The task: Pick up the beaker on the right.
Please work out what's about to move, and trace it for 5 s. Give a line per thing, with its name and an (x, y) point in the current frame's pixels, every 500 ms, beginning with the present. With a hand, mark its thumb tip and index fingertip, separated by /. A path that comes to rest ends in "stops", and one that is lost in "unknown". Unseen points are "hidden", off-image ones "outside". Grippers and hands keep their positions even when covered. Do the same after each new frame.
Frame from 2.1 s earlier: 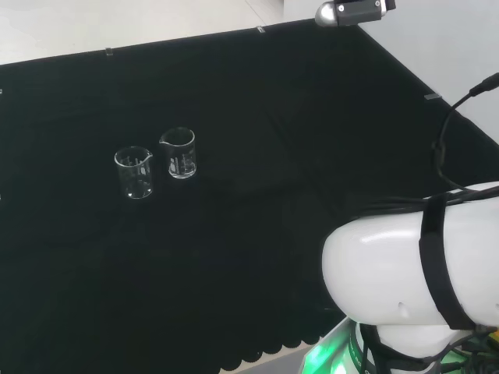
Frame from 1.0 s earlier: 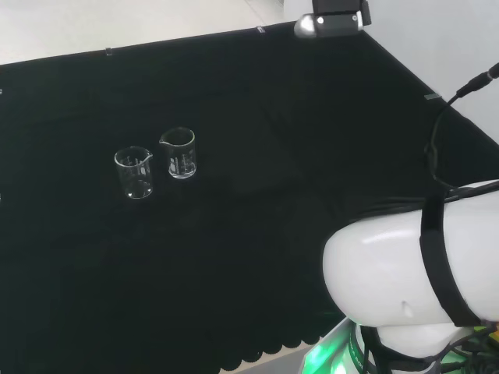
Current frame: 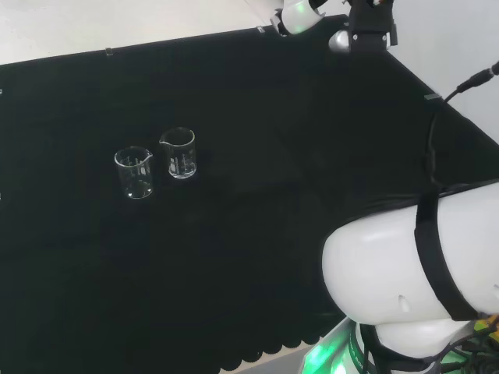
white and black robot hand: (274, 19)/(285, 0) (264, 37)/(274, 0) (253, 51)/(258, 12) (247, 60)/(250, 24) (249, 66)/(250, 32) (237, 83)/(235, 50) (217, 103)/(211, 71) (210, 113)/(202, 79) (210, 124)/(200, 92) (206, 131)/(195, 99) (202, 139)/(191, 106)

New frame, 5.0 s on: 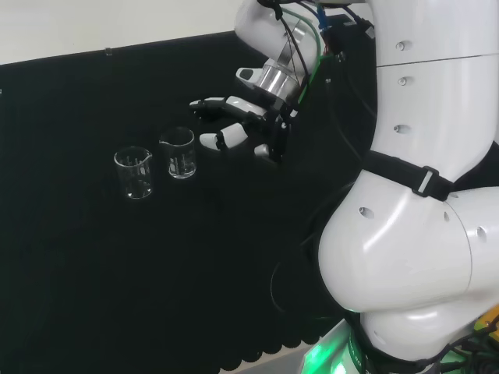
white and black robot hand: (202, 139)/(191, 106) (198, 143)/(186, 111) (194, 147)/(182, 115) (190, 150)/(178, 118) (188, 151)/(175, 121) (183, 152)/(170, 123) (179, 154)/(165, 124) (175, 155)/(161, 125) (175, 156)/(161, 126) stops

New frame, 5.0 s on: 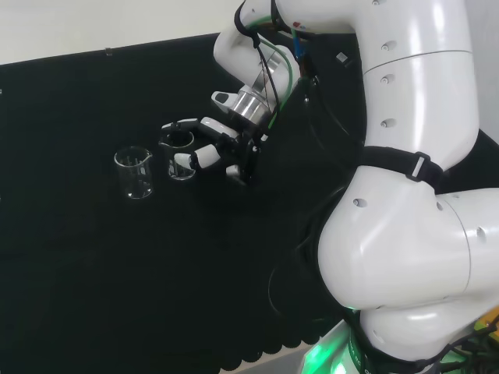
glass beaker with clear liquid: (179, 154) (179, 154) (179, 154) (179, 154) (179, 154) (179, 156) (180, 154) (180, 148) (183, 142) stops
white and black robot hand: (176, 157)/(162, 129) (176, 159)/(163, 129) (175, 159)/(163, 132) (174, 159)/(163, 134) (173, 159)/(163, 137) (170, 162)/(168, 141) (169, 161)/(171, 140) (170, 155)/(171, 133) (174, 151)/(173, 127) stops

